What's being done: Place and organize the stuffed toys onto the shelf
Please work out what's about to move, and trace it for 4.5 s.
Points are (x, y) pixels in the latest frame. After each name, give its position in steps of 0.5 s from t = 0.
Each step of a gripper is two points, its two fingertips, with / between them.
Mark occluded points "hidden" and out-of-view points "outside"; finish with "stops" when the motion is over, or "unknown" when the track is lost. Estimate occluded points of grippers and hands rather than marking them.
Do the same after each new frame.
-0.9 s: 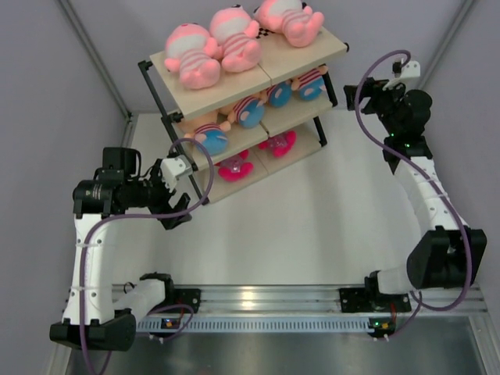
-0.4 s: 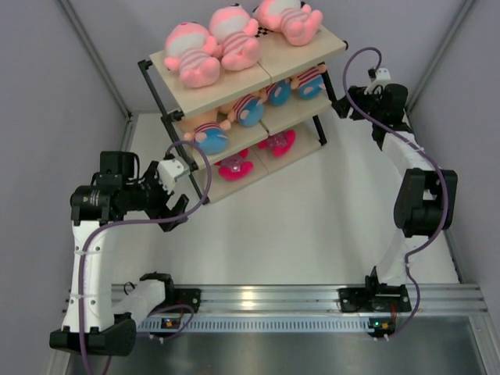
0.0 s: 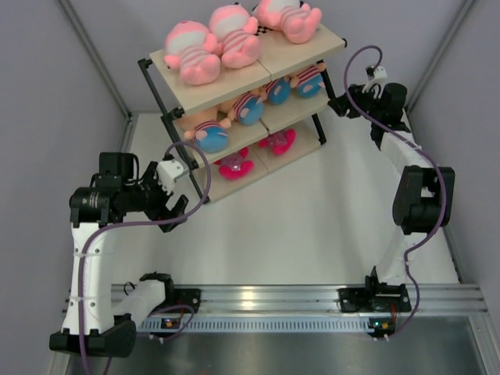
three-tier wooden shelf: (245, 104) (244, 105) (243, 105) (243, 105) (239, 108) (236, 111) stops
robot's left gripper: (168, 196)/(186, 218) (167, 196)/(186, 218) (167, 196)/(185, 218) (166, 196)/(185, 218) (166, 196)/(185, 218) (165, 194)/(184, 218) (167, 202)/(185, 225) (170, 219)/(187, 240) (160, 223)/(183, 238) (154, 222)/(179, 236)
robot's right gripper: (328, 103)/(338, 101) (330, 80)/(344, 77) (317, 92)/(328, 89) (321, 92)/(328, 91) (321, 99)/(325, 97) (322, 108)/(325, 107) (320, 113)/(327, 110) (329, 115)/(357, 107) (354, 178)/(383, 182) (362, 193)/(389, 203)

